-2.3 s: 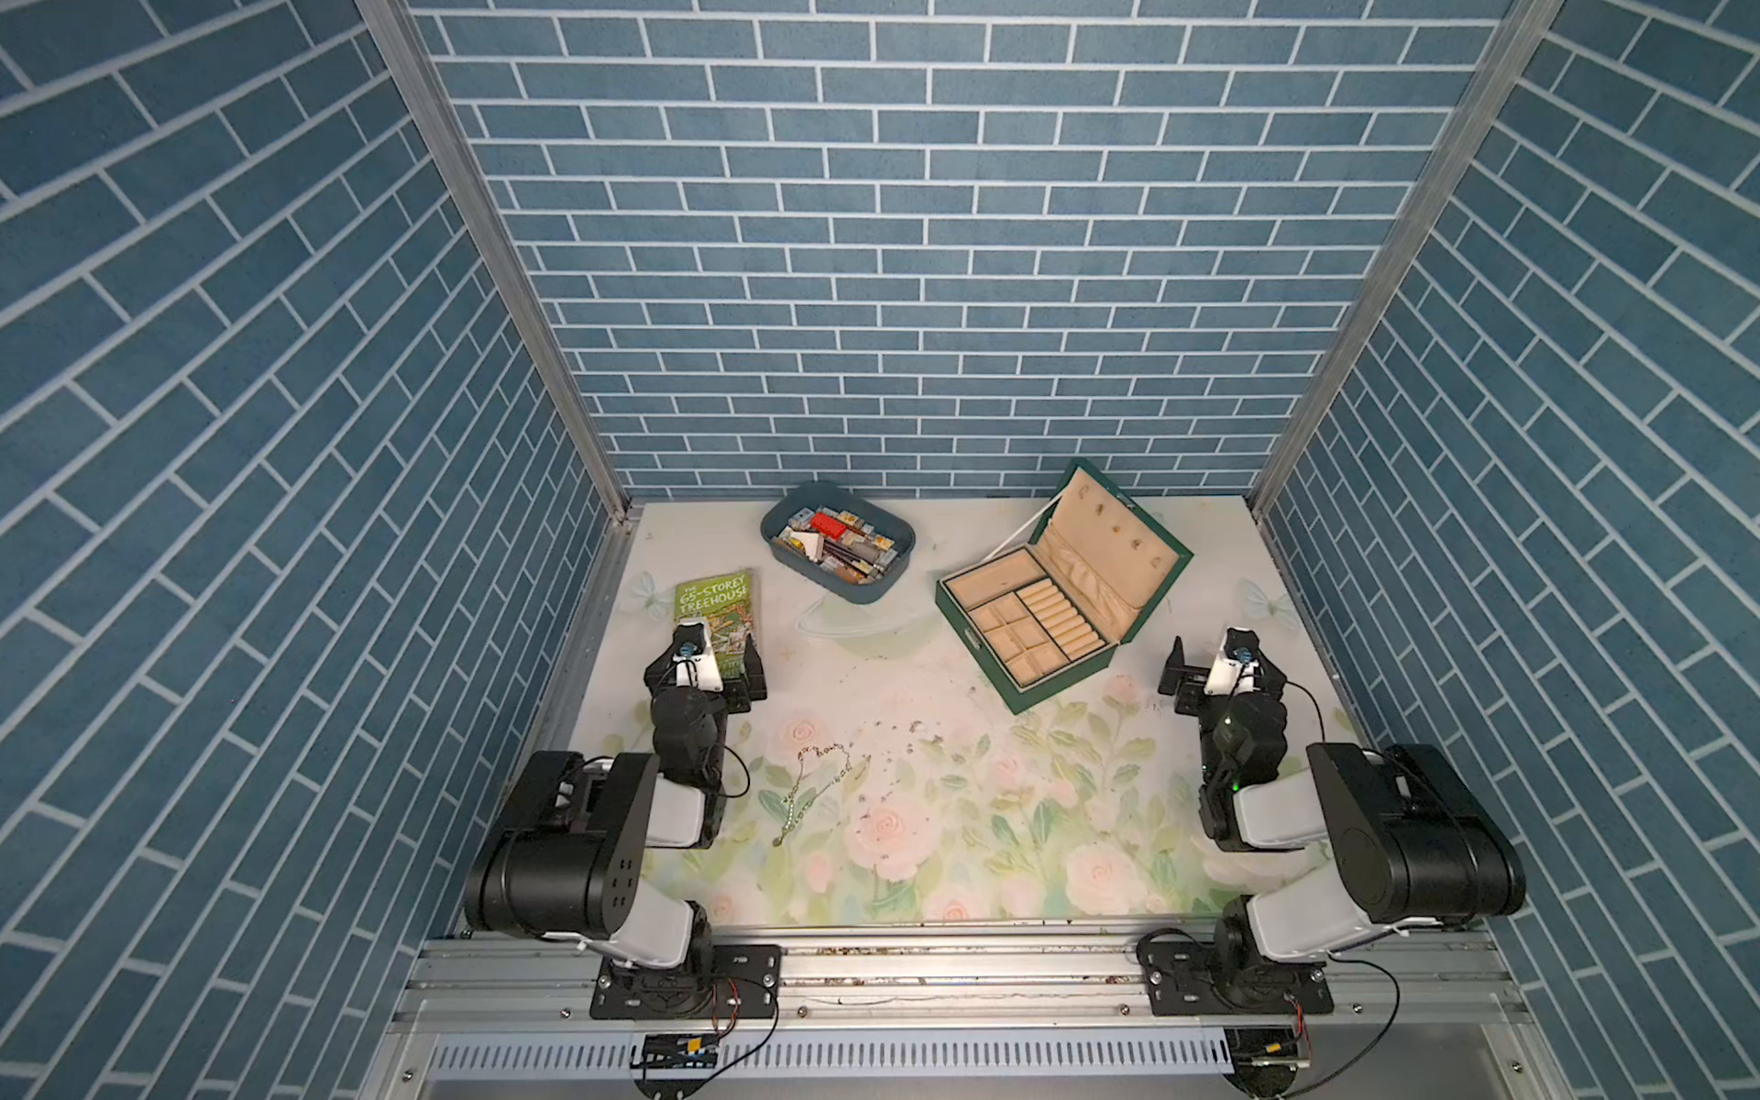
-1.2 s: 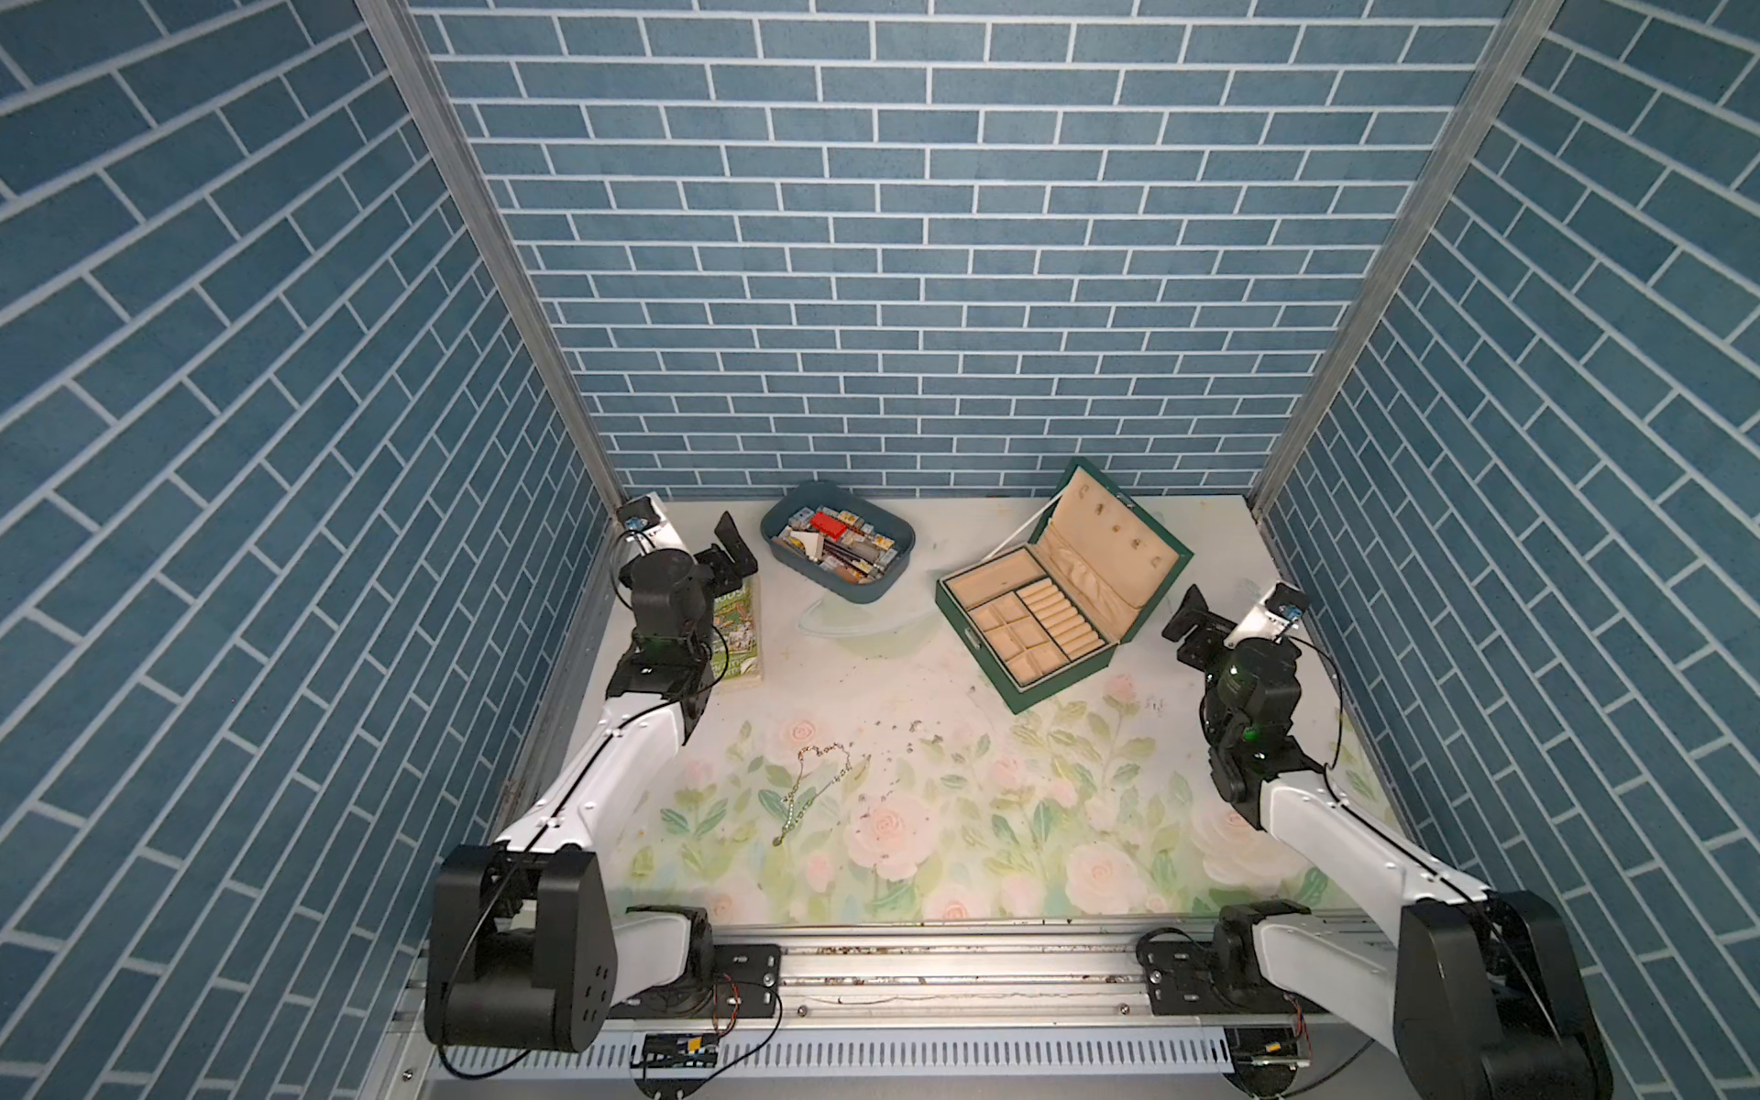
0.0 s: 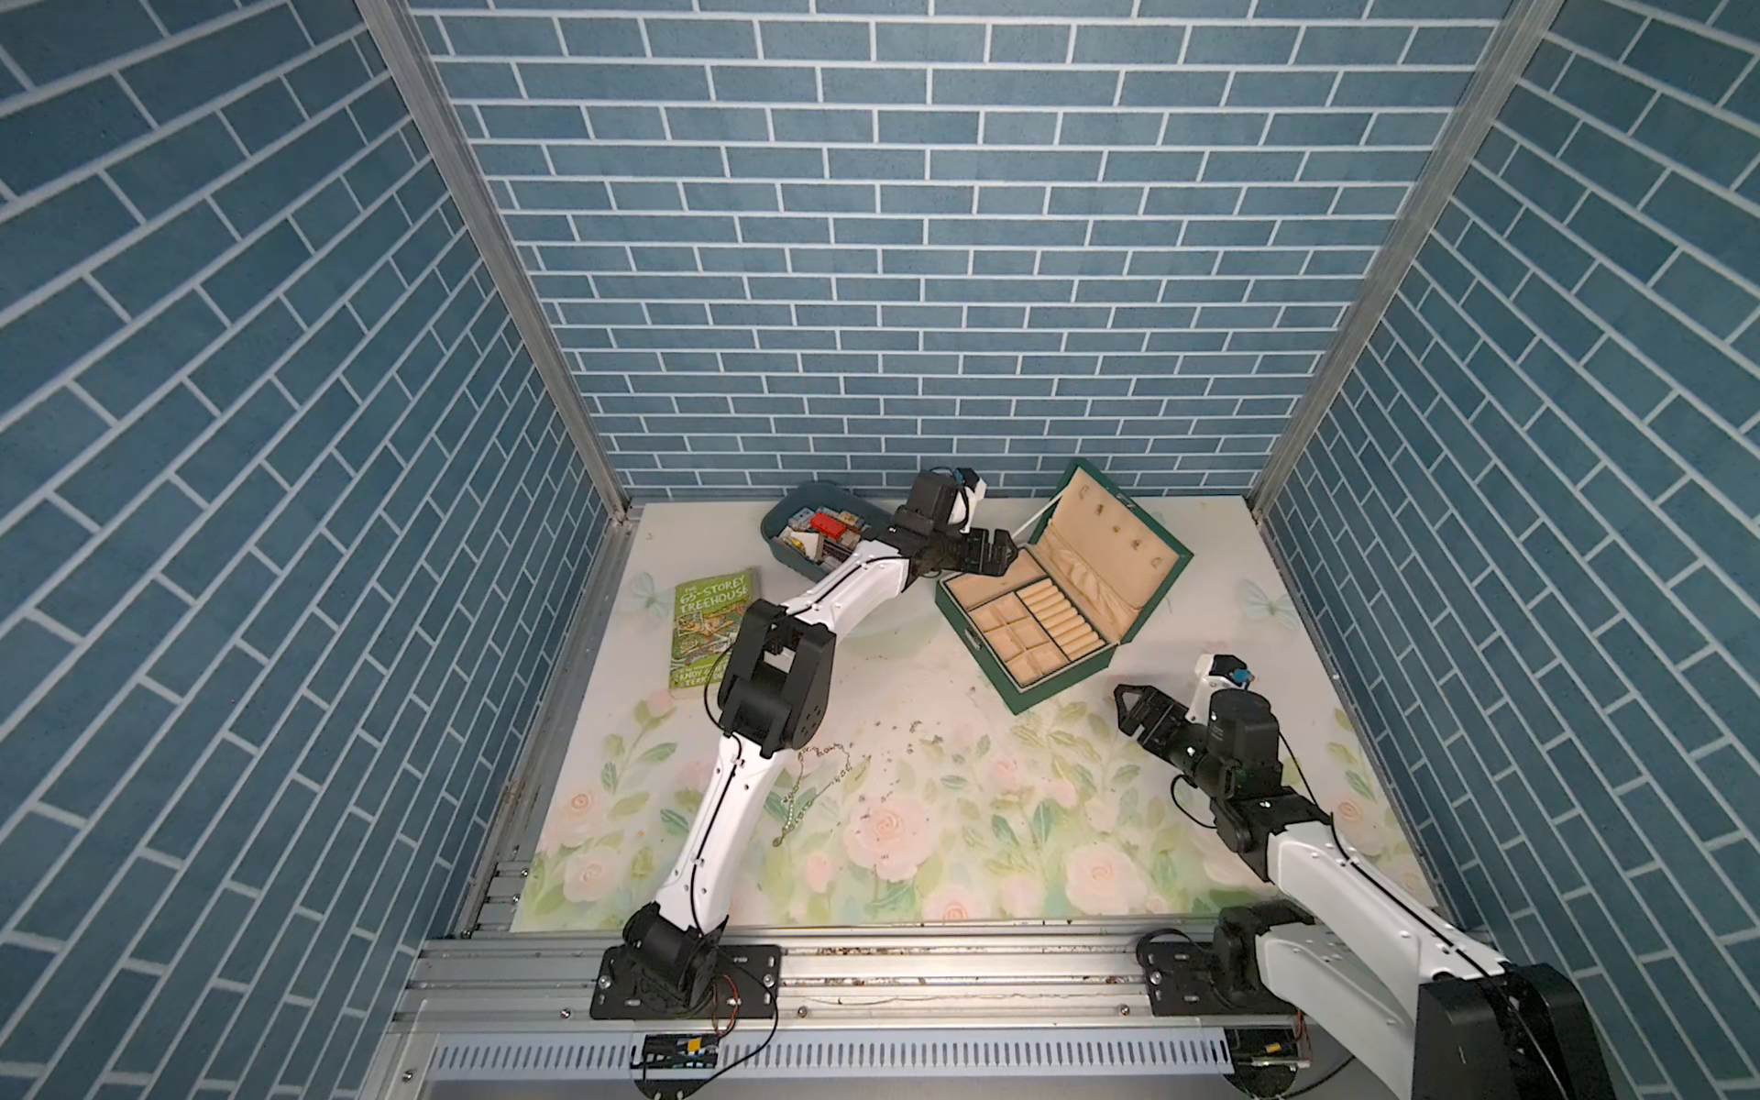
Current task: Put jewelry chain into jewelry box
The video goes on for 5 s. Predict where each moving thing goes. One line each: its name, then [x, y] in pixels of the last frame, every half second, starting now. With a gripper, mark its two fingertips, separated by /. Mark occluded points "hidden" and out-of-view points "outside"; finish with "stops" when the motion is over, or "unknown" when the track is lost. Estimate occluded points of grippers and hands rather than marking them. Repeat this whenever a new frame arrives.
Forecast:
green jewelry box: [1061, 588] [1066, 598] [1078, 616] [1083, 625] [1052, 634] [1014, 644] stops
robot's left gripper: [966, 545]/[1015, 551] [960, 598]/[1005, 599] [971, 645]/[1012, 648] [980, 682]/[1010, 685] [952, 712]/[980, 712] [936, 738]/[967, 739] [922, 743]/[961, 745] [877, 698]/[932, 698] [790, 757]/[842, 749] [770, 787]/[799, 777] [773, 803]/[799, 794]
robot's right gripper: [1117, 690]/[1158, 716] [1111, 694]/[1151, 720] [1111, 699]/[1145, 722] [1116, 712]/[1140, 725] [1093, 710]/[1115, 717] [1075, 714]/[1099, 720] [1065, 734]/[1090, 741] [1079, 676]/[1131, 690] [1016, 704]/[1063, 690] [986, 726]/[1031, 702] [989, 729]/[1034, 706]

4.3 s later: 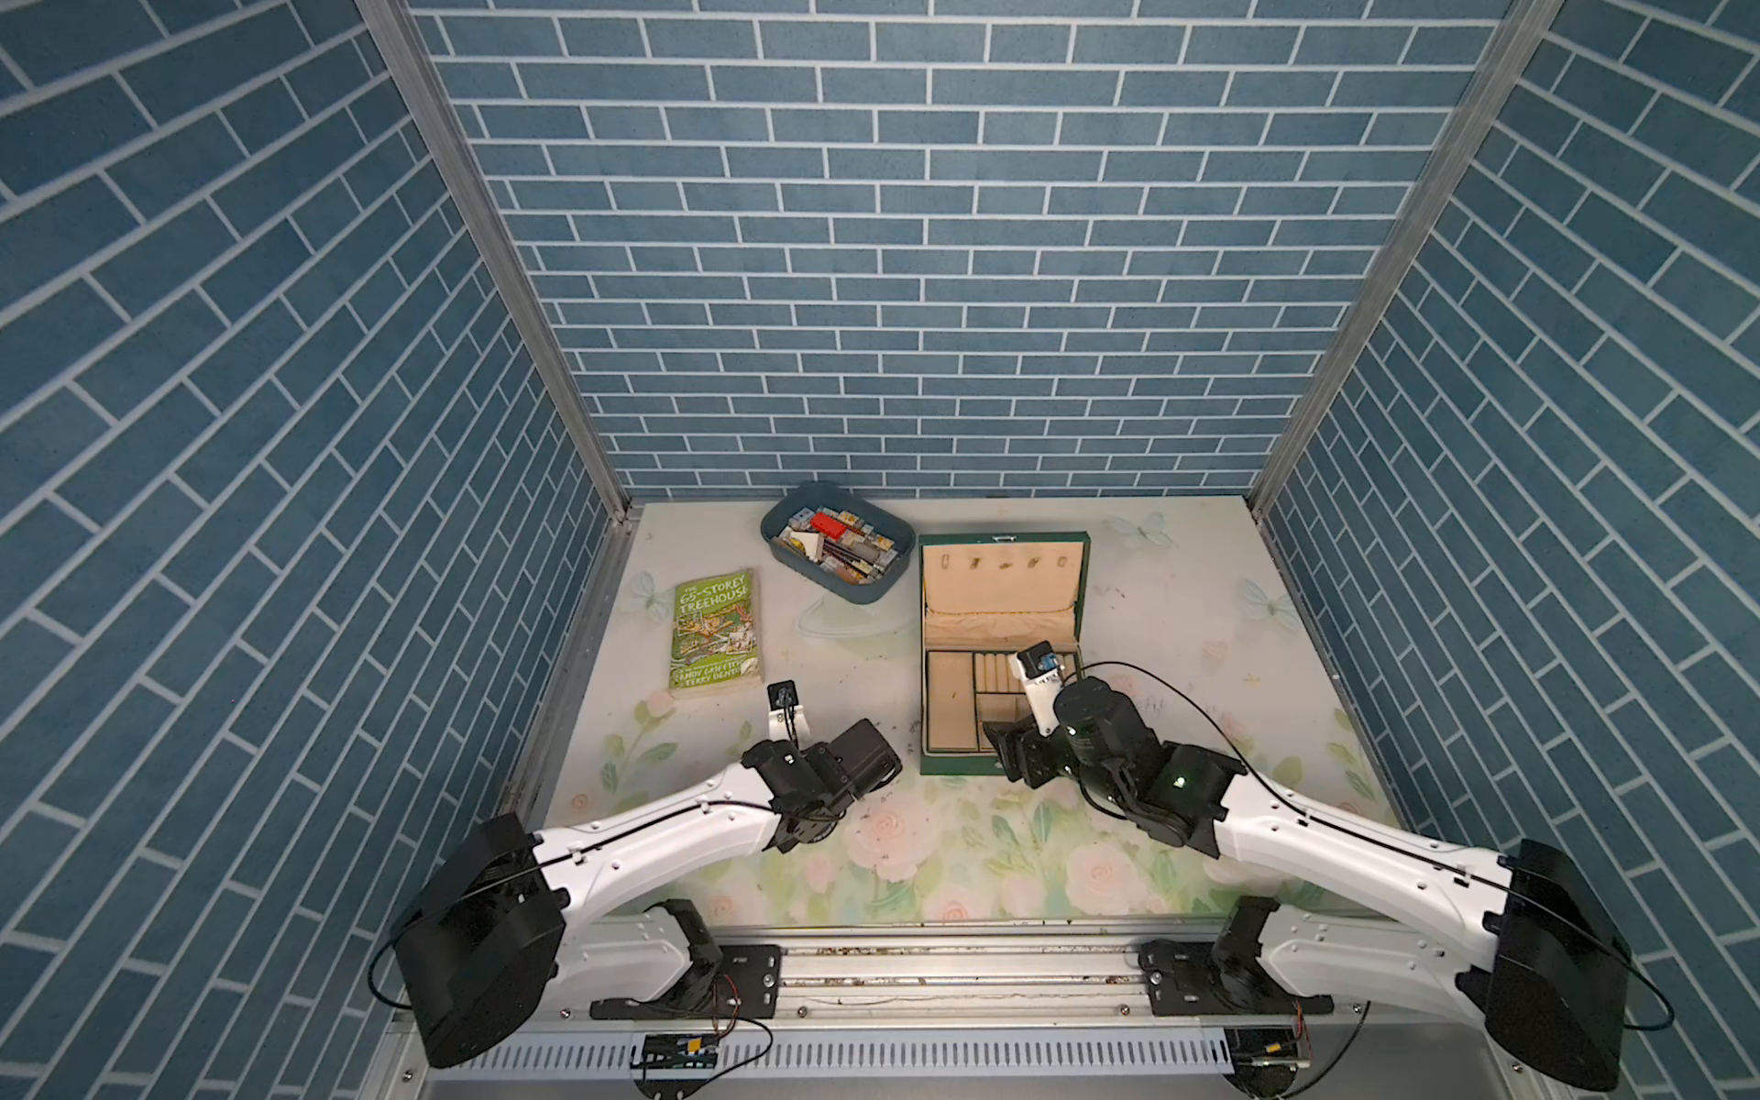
robot's left gripper: [775, 771]/[808, 764] [770, 804]/[799, 794] [764, 804]/[788, 796] [772, 803]/[799, 797] [781, 801]/[798, 796] [779, 813]/[799, 806] [782, 816]/[785, 815] [799, 740]/[802, 738] [812, 626]/[816, 626] [872, 560]/[876, 561] [958, 548]/[961, 552]
robot's right gripper: [987, 726]/[1031, 703] [987, 726]/[1032, 702] [991, 728]/[1037, 705] [994, 728]/[1040, 705] [995, 726]/[1042, 703] [1001, 720]/[1049, 698] [1002, 718]/[1051, 696] [1006, 713]/[1056, 692] [1016, 689]/[1067, 668] [1007, 697]/[1056, 661] [993, 707]/[1034, 660]

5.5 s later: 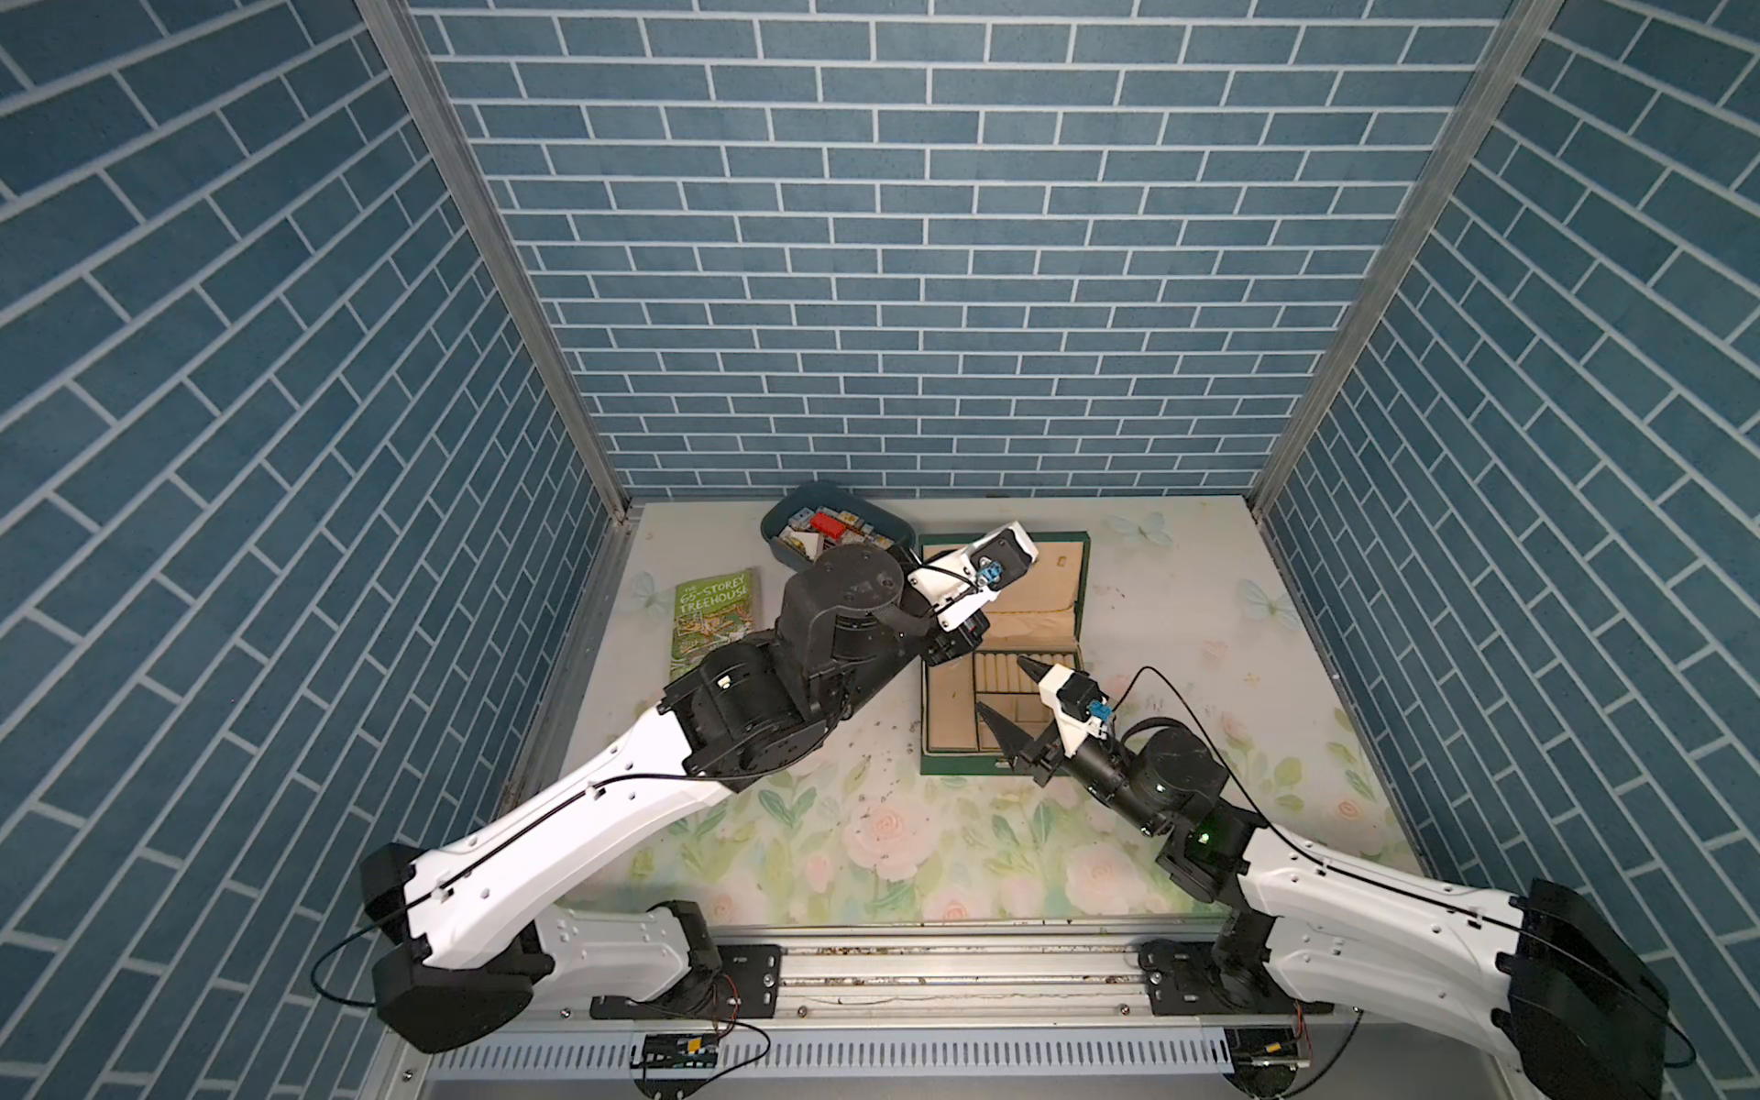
robot's left gripper: [984, 548]/[987, 552] [992, 555]/[995, 559] [1000, 561]/[1002, 565] [1001, 563]/[1004, 567] [1002, 564]/[1005, 568] [985, 580]/[988, 584] [966, 606]/[968, 610] stops
robot's right gripper: [978, 705]/[1017, 663] [967, 707]/[1003, 665] [946, 694]/[978, 656] [957, 676]/[959, 674] [953, 683]/[963, 671] [979, 686]/[1019, 642] [1057, 610]/[1098, 606] [1063, 581]/[1081, 602] [1027, 563]/[1036, 587] [1019, 551]/[1023, 574] [1009, 552]/[1012, 571]

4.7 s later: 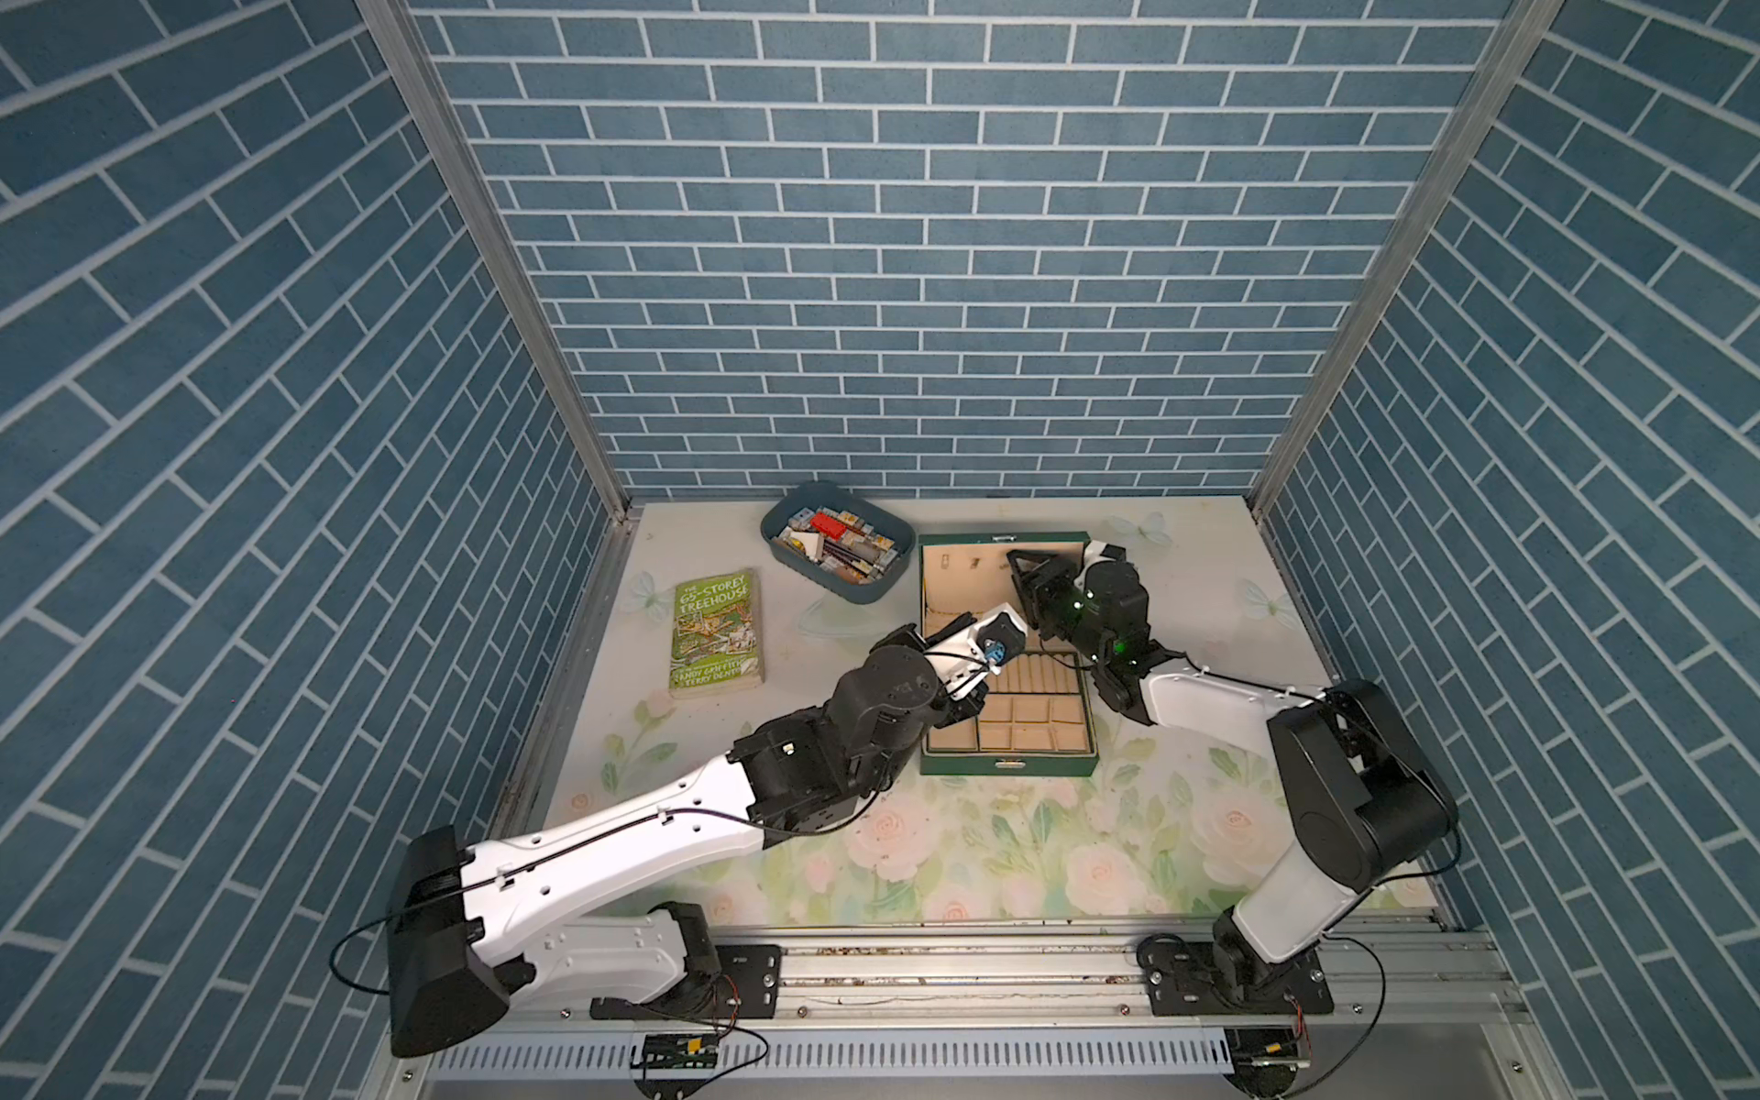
robot's left gripper: [969, 618]/[972, 621] [969, 621]/[971, 624] [968, 623]/[971, 626] [968, 623]/[971, 626] [969, 623]/[971, 626] [968, 625]/[971, 628] [968, 627]/[971, 630] [968, 627]/[971, 630] [968, 627]/[971, 630] [976, 603]/[979, 607] [1013, 570]/[1016, 573]
robot's right gripper: [1010, 553]/[1013, 574] [1010, 553]/[1012, 569] [1009, 554]/[1012, 569] [1008, 563]/[1011, 575] [1008, 565]/[1010, 574] [1008, 570]/[1009, 575] [1009, 572]/[1010, 577] [1008, 573]/[1010, 581] [1020, 569]/[1024, 588] [1060, 578]/[1087, 592] [1032, 708]/[1069, 680]

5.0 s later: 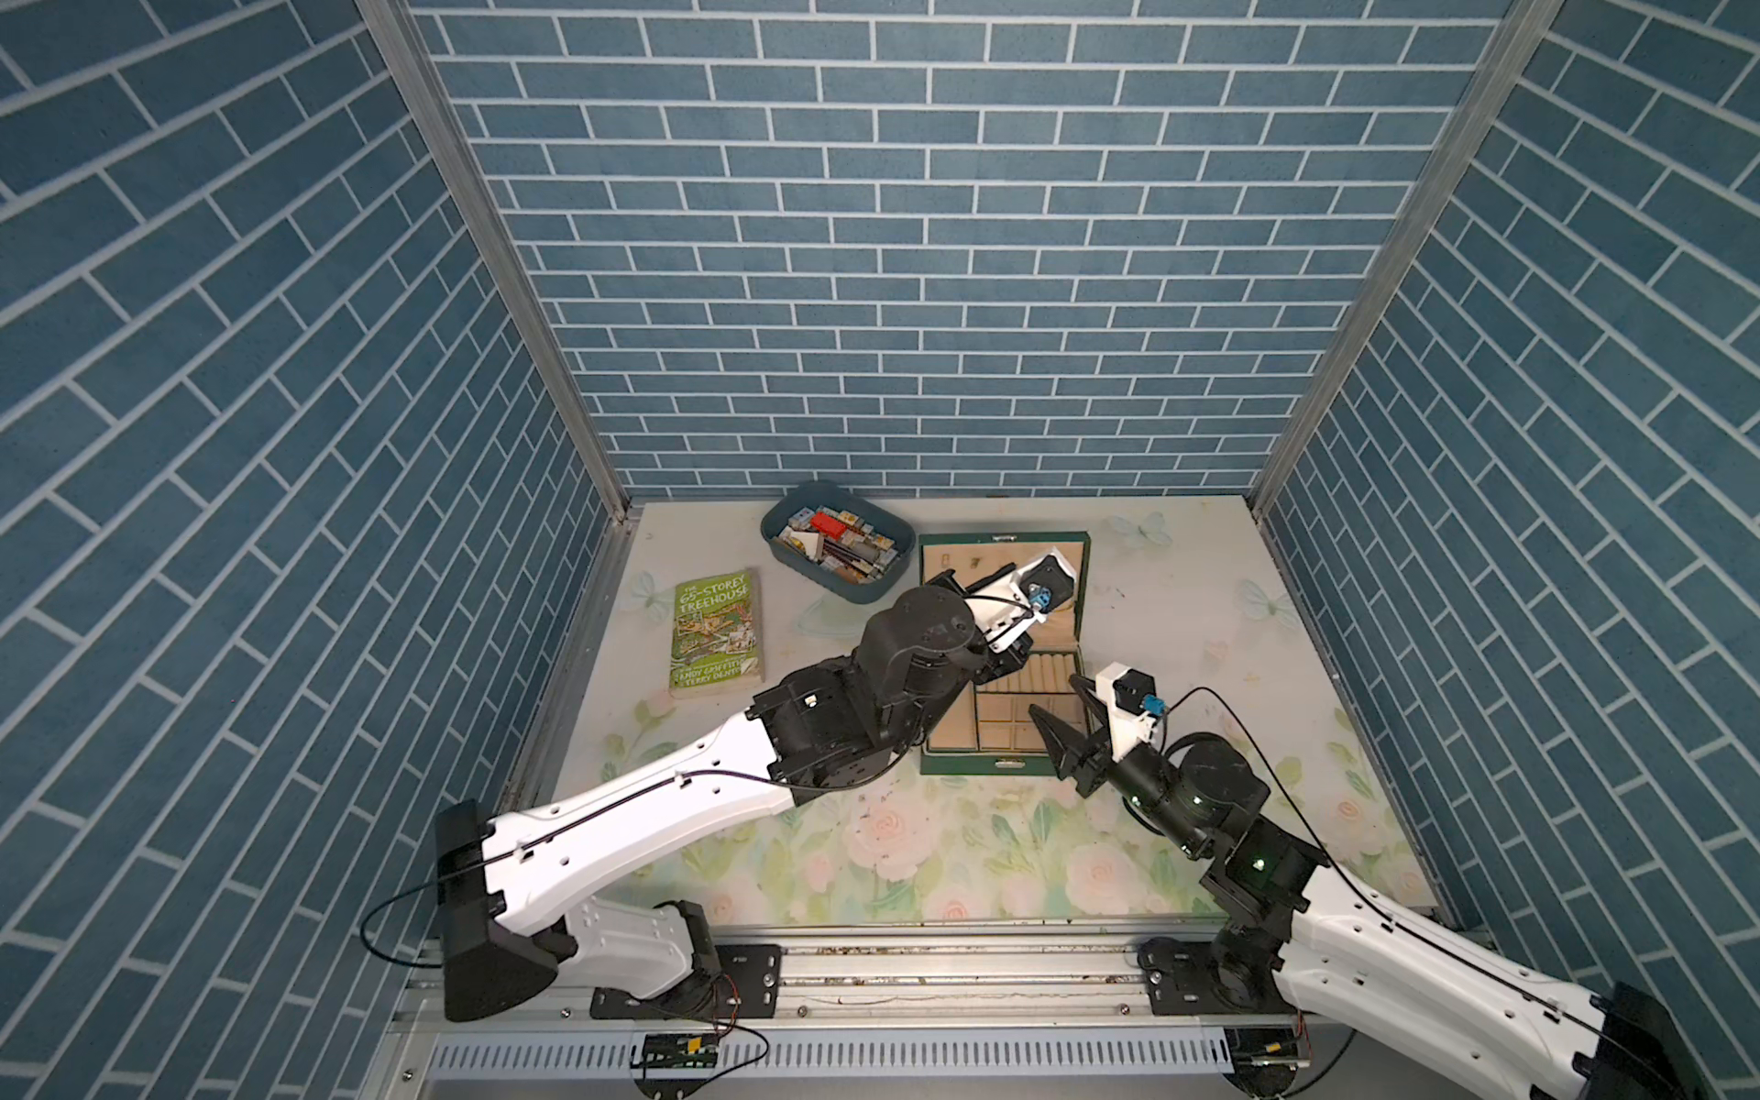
robot's left gripper: [1013, 570]/[1016, 573] [1028, 572]/[1031, 575] [1034, 571]/[1036, 574] [1038, 575]/[1041, 578] stops
robot's right gripper: [1032, 708]/[1069, 680] [998, 714]/[1036, 684] [991, 703]/[1026, 676] [990, 701]/[1017, 679] [989, 701]/[1013, 682] [993, 696]/[1013, 681] [994, 695]/[1012, 682] [995, 694]/[1016, 679] [1005, 695]/[1034, 675] [993, 700]/[1025, 675] [1006, 685]/[1008, 684]

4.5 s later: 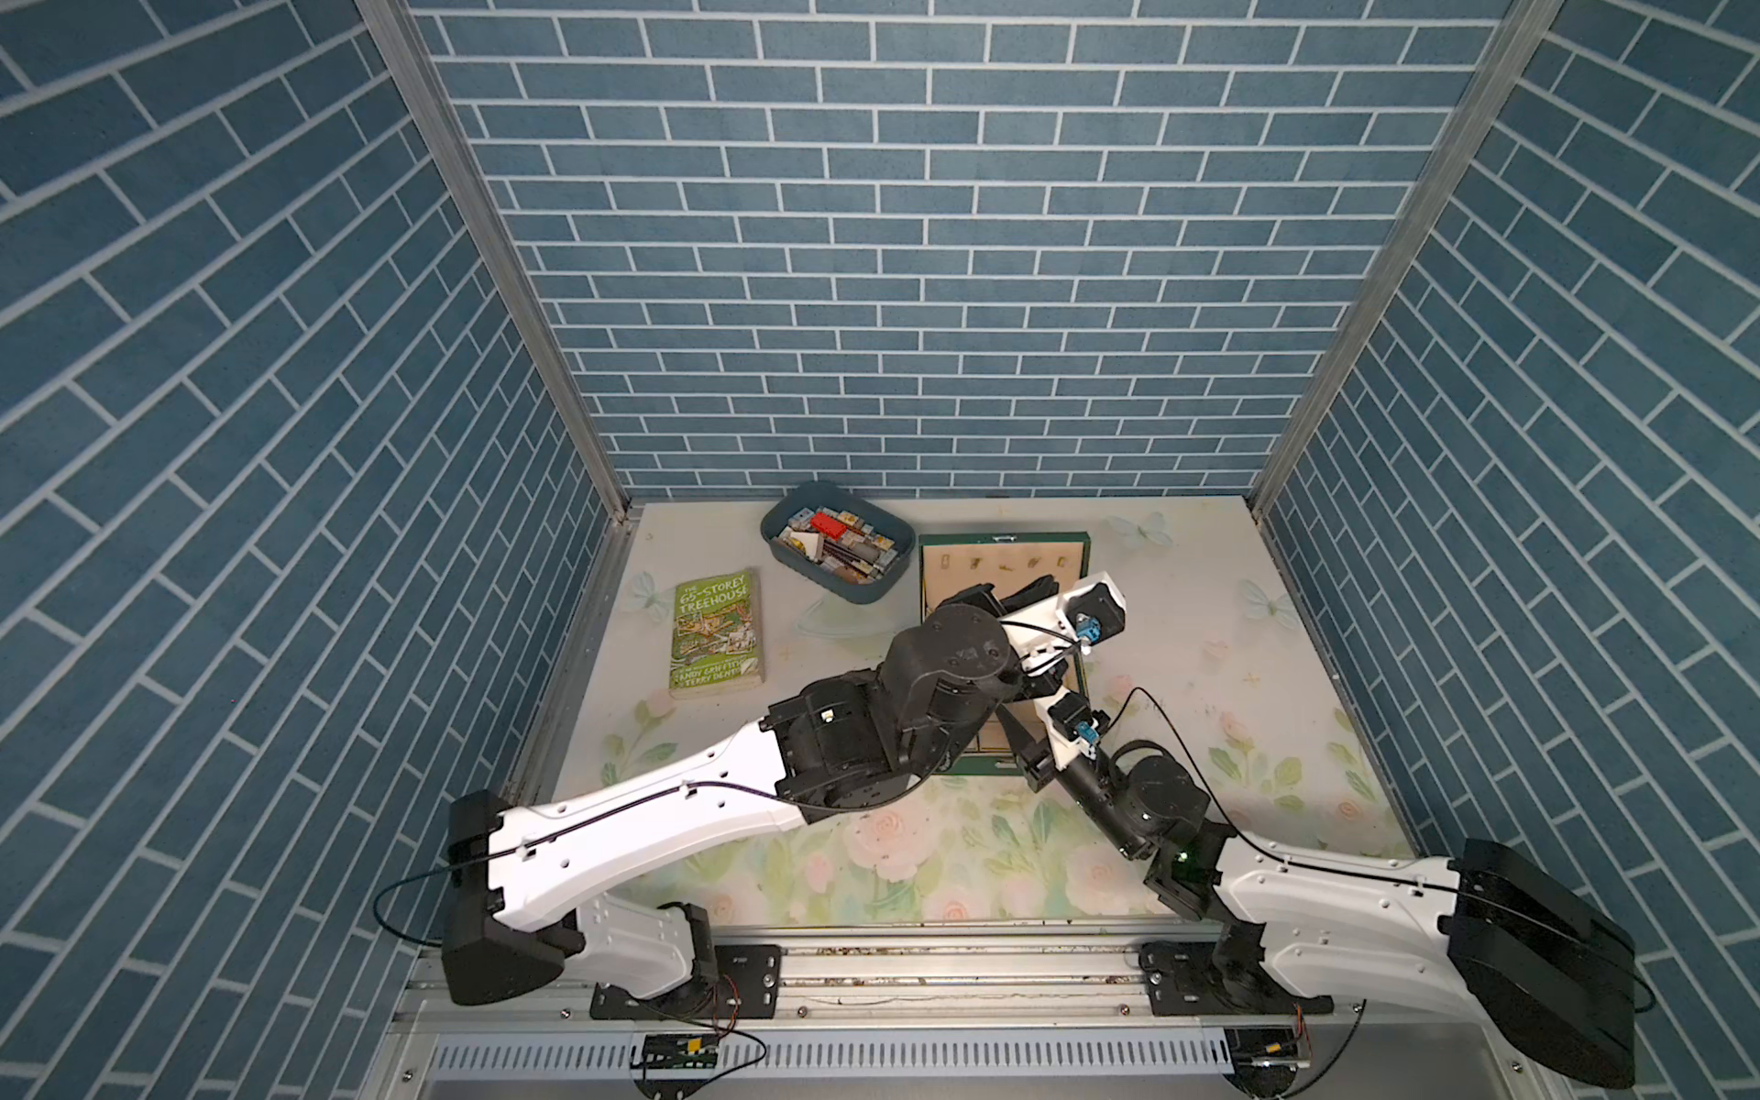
thin silver jewelry chain: hidden hidden [1029, 619] [1016, 605] [1008, 591] [1011, 580] [1014, 592] [1022, 578] [1023, 580] [1018, 566] [1014, 568]
robot's left gripper: [1050, 581]/[1053, 585] [1050, 582]/[1053, 586] [1013, 578]/[1016, 581] [946, 555]/[950, 558] [932, 555]/[936, 556] [935, 574]/[938, 575] [946, 580]/[949, 581] [958, 586]/[960, 586] [966, 593]/[968, 594] [959, 569]/[961, 569] [946, 567]/[948, 568]
robot's right gripper: [993, 700]/[1025, 675] [1006, 685]/[1008, 684] [1044, 660]/[1046, 659] [1077, 628]/[1079, 627] [1077, 598]/[1079, 598] [1089, 573]/[1090, 573] [1086, 577]/[1088, 577] [1092, 543]/[1093, 543] [1081, 545]/[1083, 545] stops

